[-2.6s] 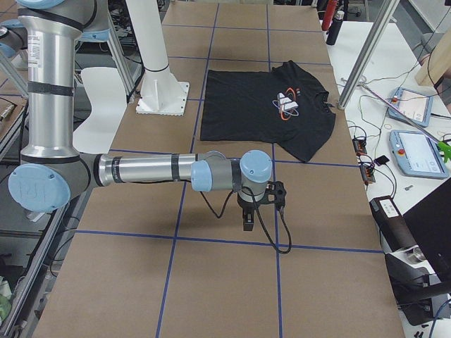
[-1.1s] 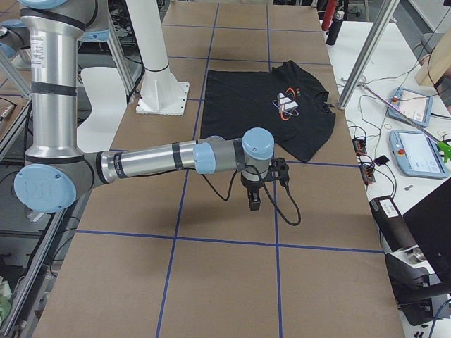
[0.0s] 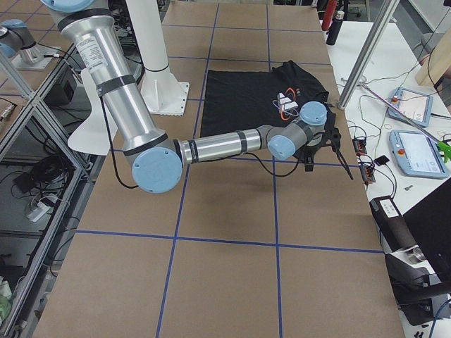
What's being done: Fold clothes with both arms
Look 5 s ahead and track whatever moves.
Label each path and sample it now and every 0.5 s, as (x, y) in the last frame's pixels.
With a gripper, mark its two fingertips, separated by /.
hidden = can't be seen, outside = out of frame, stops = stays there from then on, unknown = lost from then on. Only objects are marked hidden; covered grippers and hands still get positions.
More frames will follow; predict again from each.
robot's left gripper: outside outside outside outside outside outside outside outside outside outside outside/(264, 5)
robot's right gripper: (305, 150)/(307, 168) (310, 145)/(308, 160) (310, 149)/(309, 163) (308, 153)/(307, 166) (307, 154)/(305, 166) (306, 158)/(306, 163) (307, 148)/(307, 148) (307, 122)/(307, 123) (302, 115)/(302, 115) (301, 115)/(301, 115) (300, 108)/(298, 115)

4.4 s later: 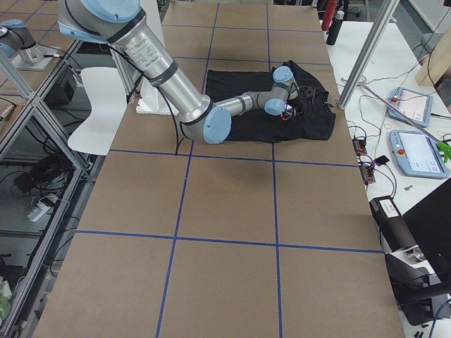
robot's left gripper: outside outside/(263, 2) (278, 15)/(273, 19) (284, 36)/(281, 40) (285, 49)/(283, 53) (286, 55)/(285, 58) (288, 59)/(287, 61) (288, 61)/(288, 63) (289, 61)/(289, 61) (290, 58)/(290, 58) (291, 67)/(291, 67)
robot's right gripper: (301, 114)/(301, 114) (301, 110)/(299, 116) (293, 105)/(289, 119) (283, 106)/(279, 121) (278, 103)/(274, 119) stops

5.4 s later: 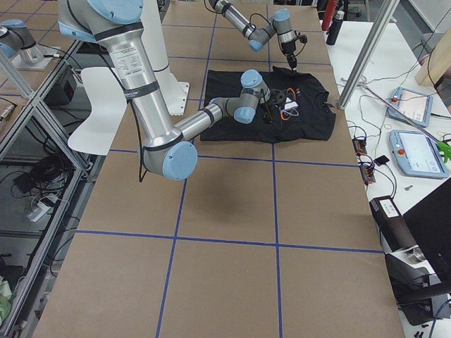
robot's left gripper: (293, 75)/(293, 75) (294, 78)/(294, 79) (294, 78)/(295, 79) (287, 73)/(290, 74) (273, 61)/(276, 60) (271, 56)/(274, 55) stops
robot's right gripper: (276, 106)/(272, 121) (276, 108)/(272, 124) (275, 104)/(270, 120) (260, 101)/(252, 116) (237, 113)/(227, 125) (217, 122)/(206, 132) (205, 129)/(195, 138) (203, 133)/(195, 140) (203, 135)/(196, 141) (203, 137)/(199, 141) (202, 136)/(202, 136)

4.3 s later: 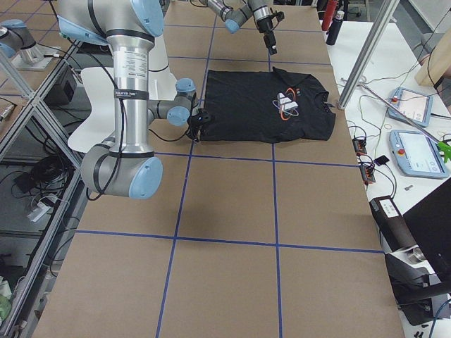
black printed t-shirt: (267, 106) (267, 106) (267, 106) (266, 107) (265, 107) (264, 108) (264, 108) (264, 108) (264, 108) (262, 107) (256, 105)
robot's left gripper: (272, 56)/(274, 55) (272, 56)/(274, 55) (261, 56)/(263, 55) (233, 53)/(235, 55) (219, 60)/(222, 63) (212, 63)/(214, 68) (208, 68)/(209, 71) (207, 69)/(208, 73) (207, 70)/(208, 72) (207, 71)/(207, 71) (202, 62)/(202, 62)
robot's right gripper: (203, 135)/(197, 142) (202, 138)/(201, 138) (202, 134)/(202, 134) (196, 132)/(196, 132) (193, 132)/(193, 132) (193, 134)/(193, 134) (193, 134)/(193, 134) (193, 134)/(193, 134) (193, 134)/(193, 134) (193, 133)/(193, 134) (190, 128)/(190, 128)

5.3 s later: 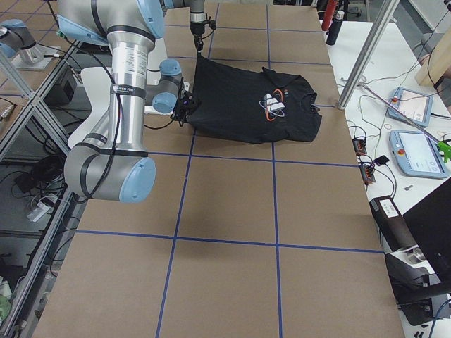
black printed t-shirt: (252, 104) (256, 104) (259, 105) (263, 106) (268, 106) (273, 106) (275, 106) stops
robot's left gripper: (198, 58)/(199, 58) (193, 54)/(193, 54) (206, 50)/(206, 50) (233, 48)/(233, 48) (260, 44)/(260, 44) (272, 45)/(273, 45) (281, 53)/(281, 53) (288, 58)/(288, 58) (292, 61)/(293, 61) stops
robot's right gripper: (185, 122)/(184, 122) (177, 116)/(177, 117) (193, 118)/(192, 118) (225, 120)/(224, 120) (246, 126)/(246, 126) (262, 125)/(262, 125) (276, 128)/(276, 128) (289, 133)/(289, 133) (295, 137)/(294, 138) (295, 128)/(292, 132) (264, 119)/(255, 128)

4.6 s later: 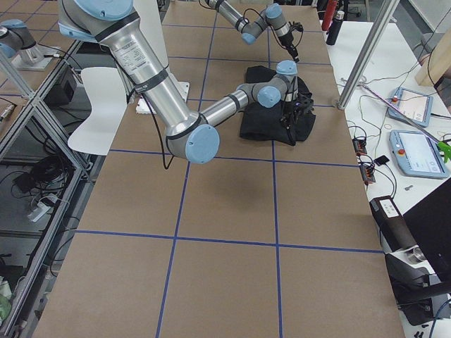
black printed t-shirt: (277, 106) (277, 106) (277, 106) (277, 106) (277, 106) (275, 107) (263, 112) (251, 118) (241, 119) (232, 120) (223, 120)
robot's left gripper: (294, 61)/(296, 62) (294, 59)/(296, 61) (294, 59)/(296, 60) (294, 58)/(296, 60) (293, 58)/(295, 59) (292, 58)/(294, 59) (292, 58)/(294, 60) (287, 56)/(288, 57) (280, 56)/(281, 56) (269, 58)/(272, 59) (252, 68)/(255, 70)
robot's right gripper: (293, 126)/(289, 131) (261, 120)/(252, 128) (250, 127)/(241, 136) (246, 128)/(238, 136) (245, 129)/(238, 137) (242, 133)/(241, 134) (237, 131)/(237, 131) (205, 127)/(204, 127) (168, 118)/(167, 118) (182, 103)/(172, 112) (217, 93)/(204, 106)

